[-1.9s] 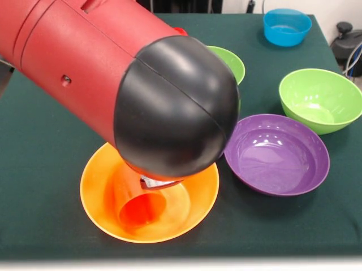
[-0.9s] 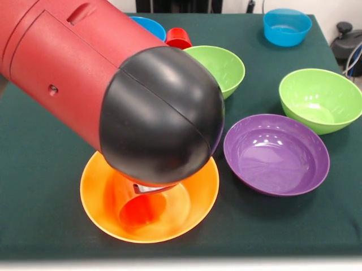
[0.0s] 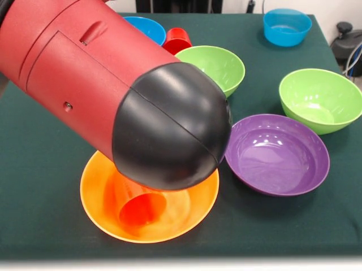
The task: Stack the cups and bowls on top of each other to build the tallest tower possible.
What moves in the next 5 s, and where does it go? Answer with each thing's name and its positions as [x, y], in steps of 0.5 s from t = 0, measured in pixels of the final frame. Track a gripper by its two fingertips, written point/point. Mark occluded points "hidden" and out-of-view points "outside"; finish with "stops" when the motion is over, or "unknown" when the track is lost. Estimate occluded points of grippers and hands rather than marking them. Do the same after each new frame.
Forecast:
robot gripper: [167, 186]/[161, 155] [167, 186]/[161, 155] [167, 186]/[161, 155] [169, 185]/[161, 154] [168, 187]/[159, 156] [164, 188]/[156, 158] [164, 188]/[156, 159] [164, 189]/[156, 160] [162, 189]/[154, 161] [161, 189]/[153, 160] [161, 188]/[153, 158]

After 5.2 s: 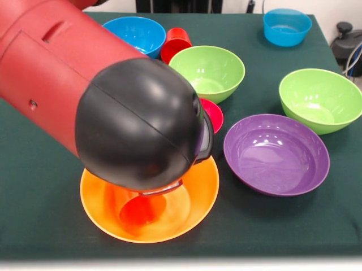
robot gripper: [161, 188]/[153, 156] [157, 185]/[149, 152] [152, 196]/[145, 162] [145, 214]/[137, 179] [145, 215]/[137, 180] [152, 204]/[144, 170] [152, 207]/[143, 174] [152, 210]/[143, 177] [152, 210]/[143, 177] [152, 211]/[143, 177] [156, 213]/[148, 182]

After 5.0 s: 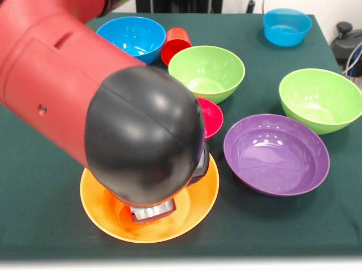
large orange bowl: [150, 187] [150, 187] [149, 187] [149, 187] [148, 189] [145, 191] [140, 198] [132, 216] [130, 220] stops
orange cup: [139, 196] [140, 197] [141, 197] [140, 197] [137, 199] [134, 201] [132, 213] [129, 239] [128, 244] [131, 243] [145, 233]
robot gripper: [156, 213]/[148, 182] [161, 215]/[154, 185] [162, 215]/[155, 186] [160, 211]/[154, 188] [156, 204]/[152, 192] [152, 199]/[151, 194] [148, 205]/[147, 200] [138, 219]/[137, 214] [135, 223]/[134, 218] [136, 221]/[135, 216] [145, 212]/[144, 207]

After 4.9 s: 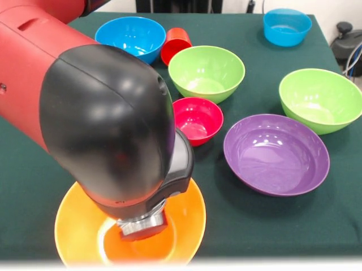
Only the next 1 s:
orange cup: [139, 237] [167, 215] [173, 209]
robot gripper: [141, 215]/[140, 210] [161, 199]/[159, 194] [166, 195]/[165, 189]

